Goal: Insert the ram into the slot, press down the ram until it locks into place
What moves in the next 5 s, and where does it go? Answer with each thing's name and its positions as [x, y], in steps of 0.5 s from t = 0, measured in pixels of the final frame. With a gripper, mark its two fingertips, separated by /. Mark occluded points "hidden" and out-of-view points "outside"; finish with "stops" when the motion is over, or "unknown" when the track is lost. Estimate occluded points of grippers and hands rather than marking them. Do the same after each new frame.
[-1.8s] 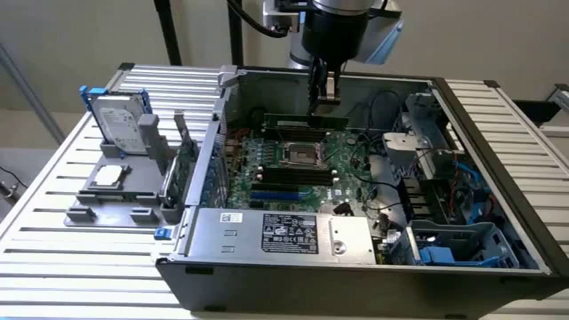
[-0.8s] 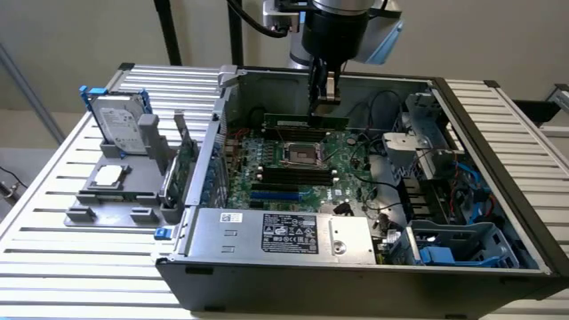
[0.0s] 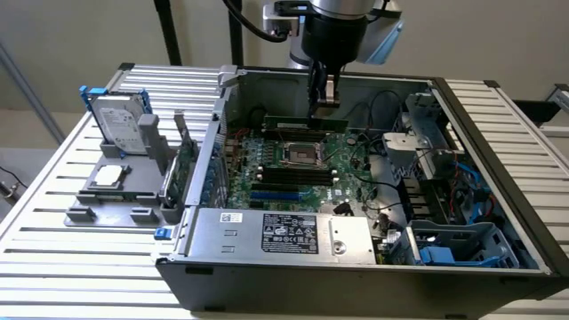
green RAM stick: [306, 124] [305, 129] [304, 133] [303, 137] [302, 141] [301, 145] [300, 149] [298, 152] [298, 158] [297, 166] [297, 168]
robot gripper: [314, 123]/[316, 119] [313, 128]/[315, 124] [312, 132]/[313, 129] [311, 136]/[313, 133] [310, 140]/[312, 137] [309, 145]/[311, 141] [309, 149]/[310, 145] [308, 152]/[310, 149] [307, 158]/[309, 154] [305, 166]/[307, 162] [305, 168]/[307, 164]

